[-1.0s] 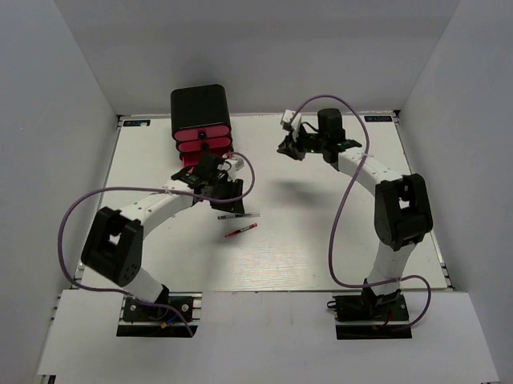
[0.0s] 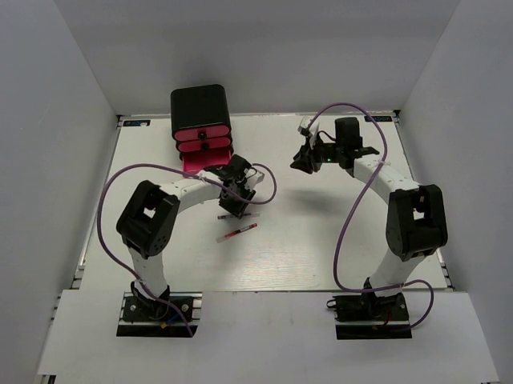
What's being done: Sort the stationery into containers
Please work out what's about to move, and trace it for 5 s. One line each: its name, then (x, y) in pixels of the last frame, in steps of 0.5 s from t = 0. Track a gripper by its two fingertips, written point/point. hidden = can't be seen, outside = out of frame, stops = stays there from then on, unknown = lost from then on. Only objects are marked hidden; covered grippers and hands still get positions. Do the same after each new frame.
blue pen: (239, 216) (233, 214) hidden hidden hidden hidden hidden hidden (209, 167) stops
red pen: (237, 233) (237, 233) (237, 233) (237, 233) (237, 233) (237, 233) (237, 233) (237, 233) (237, 232) (235, 223) (232, 197)
robot's left gripper: (234, 212)/(241, 217) (236, 212)/(237, 213) (226, 179)/(226, 180) (212, 142)/(213, 143) (209, 148)/(210, 148) (210, 156)/(210, 157) (207, 154)/(209, 159) (199, 137)/(214, 157) (175, 159)/(202, 168) (167, 181)/(194, 178) (174, 213)/(193, 199)
robot's right gripper: (291, 165)/(294, 159) (293, 165)/(296, 159) (295, 167)/(298, 161) (297, 167)/(300, 160) (300, 167)/(303, 160) (301, 167)/(305, 160) (302, 169)/(306, 159) (283, 192)/(282, 176) (251, 234)/(246, 219) (243, 223)/(243, 222) (241, 187)/(241, 187)

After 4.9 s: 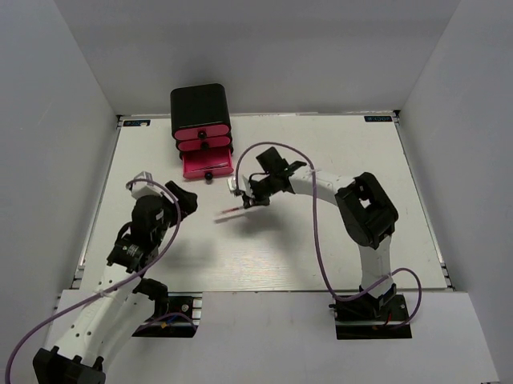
red pen: (236, 209) (217, 155) (206, 150) (209, 163) (209, 165) (209, 165) (209, 165) (209, 160) hidden hidden hidden
pink drawer with black knob: (208, 163) (208, 163) (208, 163) (208, 163) (208, 163) (208, 163) (208, 163) (208, 158) (206, 150) stops
robot's left gripper: (173, 206)/(194, 194) (176, 217)/(191, 201) (180, 222)/(195, 204) (185, 218)/(199, 201) (201, 211)/(201, 211) (211, 194)/(211, 194) (207, 185)/(207, 183) (205, 180)/(206, 175) (204, 173)/(205, 165) (202, 168)/(203, 159) (201, 186)/(202, 181)
robot's right gripper: (244, 206)/(244, 206) (228, 153)/(228, 153) (215, 150)/(215, 150) (213, 160)/(213, 150) (238, 158)/(238, 158) (278, 157)/(278, 157) (285, 156)/(285, 156) (288, 158)/(288, 158) (288, 159)/(288, 159) (290, 160)/(290, 160) (289, 167)/(292, 160)

